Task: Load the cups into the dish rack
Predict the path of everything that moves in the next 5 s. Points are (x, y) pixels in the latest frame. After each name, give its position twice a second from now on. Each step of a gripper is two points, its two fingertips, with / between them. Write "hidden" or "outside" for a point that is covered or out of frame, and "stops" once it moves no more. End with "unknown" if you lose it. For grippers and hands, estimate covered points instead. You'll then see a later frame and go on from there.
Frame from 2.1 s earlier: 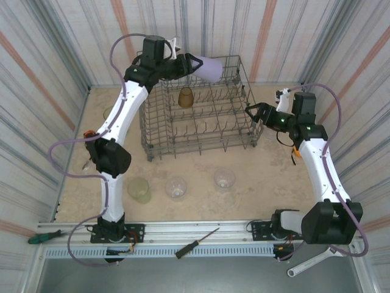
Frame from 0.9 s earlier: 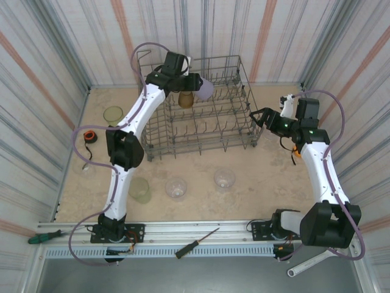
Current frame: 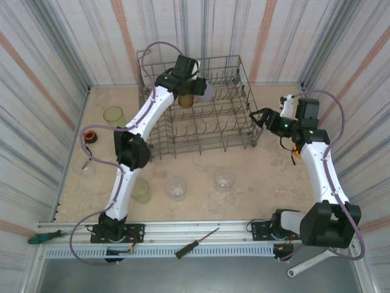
robot's left gripper: (191, 85)/(204, 87) (193, 87)/(206, 89) (194, 86)/(207, 89) (195, 84)/(209, 86) (200, 83)/(213, 84) (198, 83)/(216, 83) (193, 73)/(213, 73) (187, 74)/(207, 75) (177, 79)/(199, 80) (164, 90)/(187, 91) (148, 106)/(172, 106)
robot's right gripper: (251, 115)/(265, 122) (250, 116)/(265, 123) (250, 116)/(264, 124) (250, 116)/(264, 124) (250, 116)/(264, 124) (250, 116)/(264, 124) (251, 116)/(265, 123) (250, 117)/(264, 124) (246, 120)/(260, 127) (242, 124)/(256, 131) (239, 129)/(254, 135)

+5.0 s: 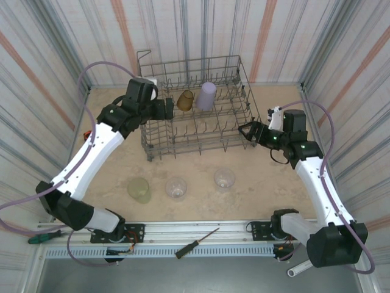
frosted pale green cup: (140, 190) (140, 190) (140, 190) (140, 190) (140, 190) (140, 190) (138, 187) (132, 183) hidden hidden hidden
robot's left gripper: (148, 106)/(172, 106) (143, 126)/(168, 124) (142, 148)/(166, 146) (133, 165)/(157, 161) (136, 179)/(157, 173) (139, 181)/(155, 177) (144, 180)/(151, 179) (143, 180)/(143, 180) (135, 177)/(135, 177) (127, 164)/(128, 164) (124, 142)/(125, 142)
robot's right gripper: (239, 129)/(254, 135) (240, 137)/(255, 143) (242, 137)/(257, 143) (246, 134)/(263, 141) (243, 127)/(259, 134) (243, 126)/(259, 133) (241, 125)/(257, 132) (239, 125)/(255, 131) (234, 124)/(251, 130) (232, 127)/(250, 133) (230, 122)/(248, 127)

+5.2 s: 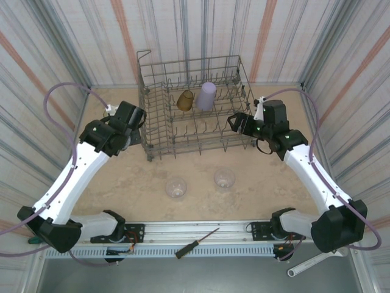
frosted pale green cup: hidden hidden hidden hidden hidden (194, 82) (200, 82) (205, 81) (208, 84) (209, 86) (218, 86)
robot's left gripper: (125, 135)/(126, 135) (130, 112)/(130, 111) (140, 96)/(141, 96) (160, 87)/(160, 87) (175, 81)/(176, 80) (190, 77)/(191, 76) (196, 78)/(196, 78) (200, 75)/(200, 75) (205, 80)/(205, 80) (204, 84)/(206, 79) (194, 94)/(202, 85)
robot's right gripper: (229, 120)/(247, 125) (228, 118)/(246, 123) (230, 113)/(246, 120) (230, 108)/(243, 117) (226, 101)/(234, 111) (222, 93)/(226, 103) (218, 80)/(219, 92) (217, 78)/(218, 91) (218, 76)/(216, 86) (216, 78)/(215, 86) (225, 77)/(226, 85)

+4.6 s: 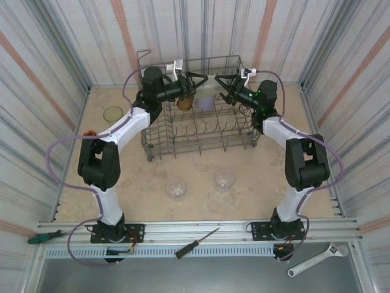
frosted pale green cup: (209, 86) (221, 86) (225, 85) (228, 86) (229, 87) (230, 89) (228, 91) (226, 91) (224, 94) stops
robot's left gripper: (204, 85)/(207, 78) (190, 97)/(199, 87) (164, 111)/(179, 104) (147, 120)/(164, 114) (138, 123)/(156, 116) (137, 125)/(154, 118) stops
robot's right gripper: (216, 77)/(216, 86) (227, 78)/(228, 86) (230, 76)/(236, 82) (235, 75)/(245, 79) (228, 78)/(242, 80) (227, 80)/(241, 80) (224, 83)/(238, 82) (221, 82)/(235, 81) (219, 86)/(233, 84) (218, 90)/(232, 88) (220, 89)/(233, 89)

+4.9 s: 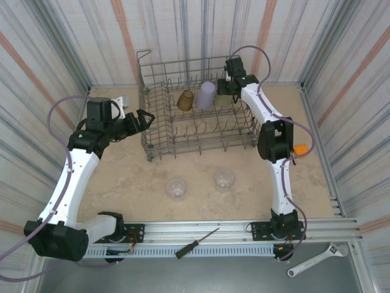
tall translucent green cup: hidden hidden (116, 121) (116, 121) (116, 121) (116, 121) (116, 121) (116, 121) (116, 121) (115, 116) (114, 109)
robot's left gripper: (137, 125)/(153, 118) (136, 125)/(152, 117) (134, 129)/(150, 121) (135, 137)/(151, 129) (135, 147)/(151, 140) (122, 140)/(142, 131) (109, 124)/(130, 115) (117, 109)/(129, 105) (123, 115)/(124, 114) (119, 113)/(120, 113) (114, 100)/(115, 100)
robot's right gripper: (220, 88)/(233, 88) (222, 84)/(242, 86) (225, 80)/(246, 83) (231, 93)/(251, 97) (229, 107)/(250, 112) (230, 121)/(251, 125) stops

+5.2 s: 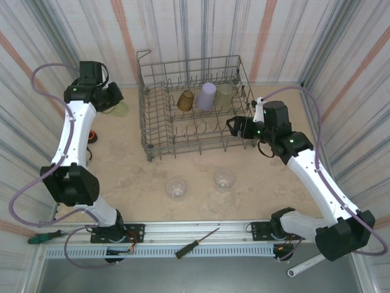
tall translucent green cup: (113, 106) (112, 94) (117, 82) (140, 74) (161, 78) (173, 84) (184, 85) (196, 85) (199, 86) stops
robot's left gripper: (116, 99)/(117, 98) (108, 87)/(108, 86) (113, 78)/(114, 78) (143, 71)/(143, 70) (158, 79)/(158, 79) (163, 79)/(164, 79) (175, 82)/(175, 82) (186, 84)/(186, 84) (189, 83)/(189, 83) stops
robot's right gripper: (228, 122)/(247, 124) (223, 124)/(242, 126) (221, 123)/(241, 125) (217, 116)/(235, 118) (218, 105)/(232, 111) (218, 98)/(228, 105) (216, 89)/(222, 97) (215, 83)/(218, 92) (214, 79)/(215, 89) (212, 76)/(212, 86) (213, 76)/(213, 83)

